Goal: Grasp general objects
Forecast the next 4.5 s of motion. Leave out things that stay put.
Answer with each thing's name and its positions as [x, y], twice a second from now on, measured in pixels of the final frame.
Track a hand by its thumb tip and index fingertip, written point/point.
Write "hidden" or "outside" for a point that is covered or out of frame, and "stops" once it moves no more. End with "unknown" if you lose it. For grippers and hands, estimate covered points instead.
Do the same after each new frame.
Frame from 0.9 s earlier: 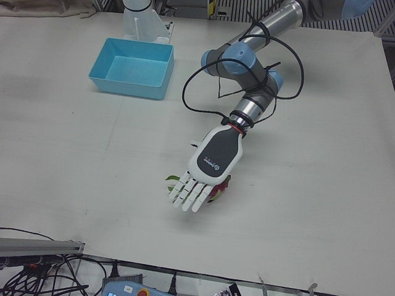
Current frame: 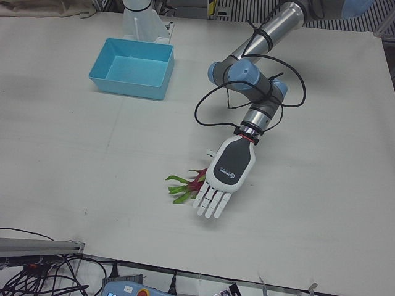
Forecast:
pink dragon fruit with green leaves: [204, 184] [204, 183] [204, 182] [200, 177] [183, 156] [155, 119] [129, 73] [125, 61] [132, 65] [138, 68]
white five-fingered robot hand: [209, 153]/[194, 206] [214, 156]/[205, 202] [220, 158]/[215, 199] [215, 156]/[212, 193] [199, 138]/[194, 171] [175, 104]/[163, 135] [150, 61]/[130, 89] [141, 45]/[116, 75] [139, 42]/[109, 75] [138, 38]/[103, 76]

